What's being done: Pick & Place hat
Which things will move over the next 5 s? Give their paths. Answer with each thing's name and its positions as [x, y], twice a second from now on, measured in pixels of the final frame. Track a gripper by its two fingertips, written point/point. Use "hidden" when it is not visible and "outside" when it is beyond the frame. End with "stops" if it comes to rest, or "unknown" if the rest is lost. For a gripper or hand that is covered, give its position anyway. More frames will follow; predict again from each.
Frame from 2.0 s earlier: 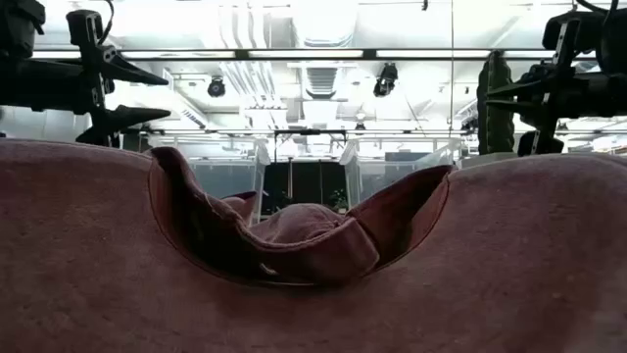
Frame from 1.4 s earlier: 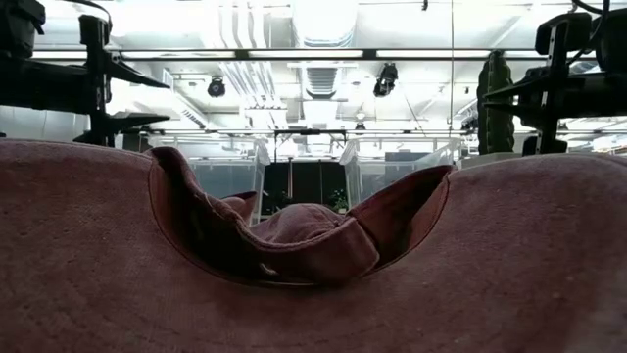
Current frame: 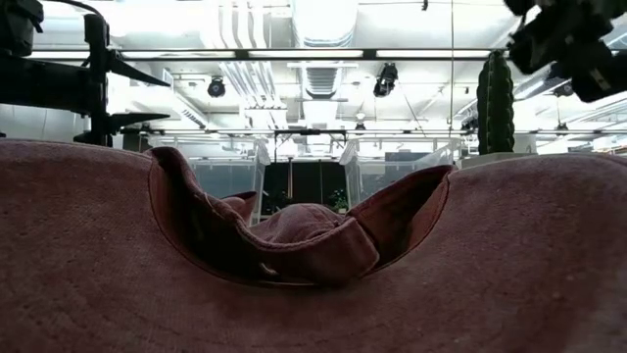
pink baseball cap: hidden hidden hidden hidden hidden [424, 149] [400, 85] [377, 22] [379, 48] [387, 74] [392, 96]
robot's right gripper: [537, 68]/[548, 81] [558, 134]/[583, 154] [538, 178]/[561, 196] [525, 197]/[540, 208] [529, 187]/[530, 188] [491, 122]/[492, 123] [447, 40]/[447, 41] [423, 24]/[423, 25] [416, 40]/[416, 40] [422, 67]/[423, 67] [425, 88]/[425, 88]

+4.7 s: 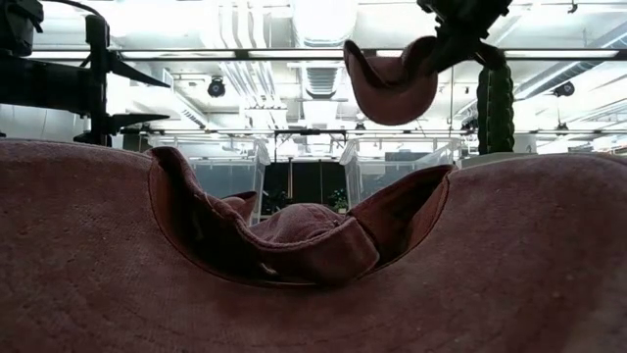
pink baseball cap: [391, 84] [392, 104] [393, 123] [394, 131] [394, 136] [398, 158] [401, 181] [404, 199] stops
robot's left gripper: [165, 117]/[168, 91] [165, 117]/[168, 91] [165, 117]/[168, 91] [165, 117]/[168, 91] [165, 117]/[168, 91] [165, 117]/[168, 91] [165, 117]/[168, 91] [165, 117]/[168, 91] [165, 117]/[168, 91] [167, 101]/[167, 75] [167, 98]/[166, 73]
robot's right gripper: [426, 77]/[426, 77] [424, 100]/[424, 101] [431, 124]/[432, 124] [430, 123]/[430, 123] [430, 124]/[431, 124] [429, 124]/[430, 124] [425, 120]/[435, 127] [410, 97]/[422, 109] [410, 55]/[417, 78] outside/[416, 27] outside/[422, 21]

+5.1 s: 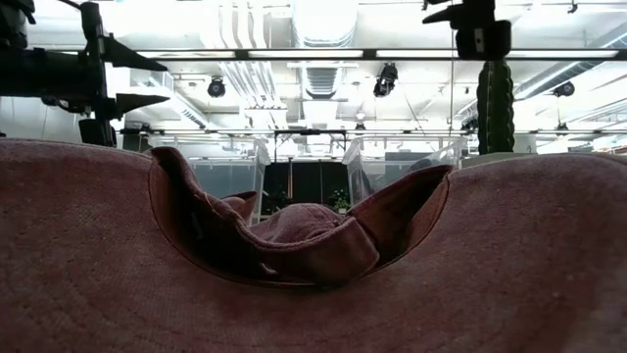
robot's left gripper: [167, 99]/[166, 73] [167, 97]/[167, 70] [167, 90]/[166, 63] stops
robot's right gripper: outside/[425, 18] outside/[426, 18] outside/[452, 3] outside/[474, 30] [468, 34]/[490, 64] [421, 24]/[443, 58] [428, 19]/[448, 51] [427, 22]/[447, 52] outside/[516, 42] [487, 71]/[550, 133] [443, 126]/[511, 193]

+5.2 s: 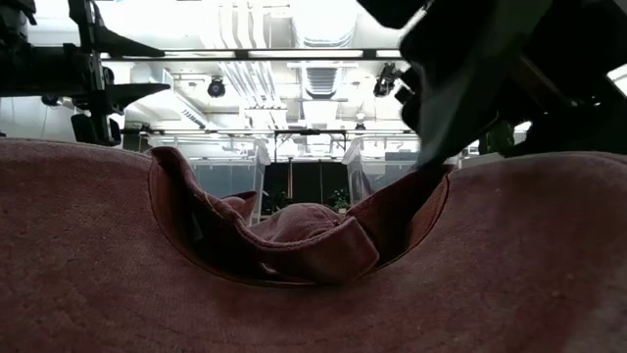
pink baseball cap: [404, 199] [404, 199] [404, 199] [404, 199] [404, 199] [404, 199] [404, 199] [404, 199] [404, 199] [392, 200] [391, 201]
pink baseball cap: [313, 257] [306, 253] [287, 165] [362, 103] [417, 85] [411, 95] [392, 96] [386, 82] [384, 99] [380, 132] [386, 141]
robot's right gripper: [434, 166]/[501, 230] [419, 181]/[454, 217] [415, 139]/[417, 141] [455, 69]/[456, 70] [464, 71]/[464, 72] [464, 77]/[465, 77] [435, 83]/[436, 84] [418, 68]/[418, 69] [416, 92]/[416, 92] [410, 122]/[410, 122] [413, 125]/[416, 126]

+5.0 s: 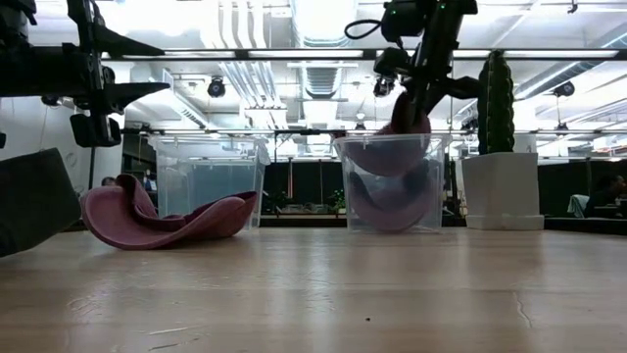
pink baseball cap: [386, 141] [390, 165] [392, 178] [393, 185] stops
pink baseball cap: [168, 218] [168, 218] [168, 218] [168, 218] [168, 218] [168, 218] [168, 218] [168, 218] [172, 218] [205, 195] [253, 84]
robot's left gripper: [165, 90]/[164, 61] [165, 90]/[164, 61] [165, 90]/[164, 61] [164, 87]/[162, 58] [160, 62]/[159, 32] [92, 123]/[111, 103] [90, 157]/[110, 143] [108, 177]/[128, 165] [111, 199]/[126, 190] [138, 182]/[139, 182] [199, 79]/[199, 78]
robot's right gripper: [413, 125]/[416, 126] [403, 113]/[419, 120] [397, 80]/[410, 89] [355, 51]/[367, 65] [311, 56]/[325, 73] [285, 63]/[300, 81] [269, 46]/[282, 65] [265, 40]/[278, 59] [260, 33]/[273, 53] [261, 28]/[273, 49] outside

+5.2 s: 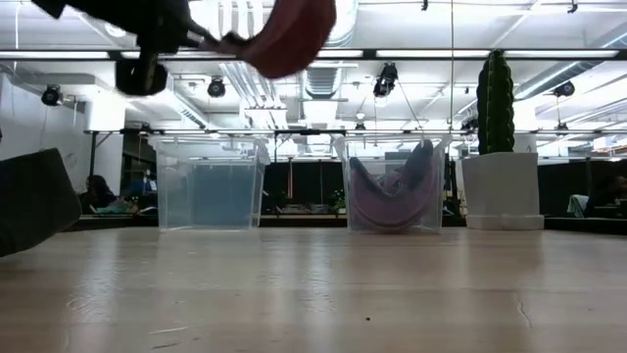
pink baseball cap: [274, 31] [255, 1] hidden hidden hidden hidden hidden [355, 45] [367, 89] [375, 119] [382, 143]
robot's left gripper: [214, 43]/[214, 42] outside outside outside outside outside outside outside stops
robot's right gripper: outside outside outside outside outside outside outside [391, 34]/[392, 35] [407, 73]/[407, 73] [413, 101]/[414, 101] [410, 115]/[419, 115]

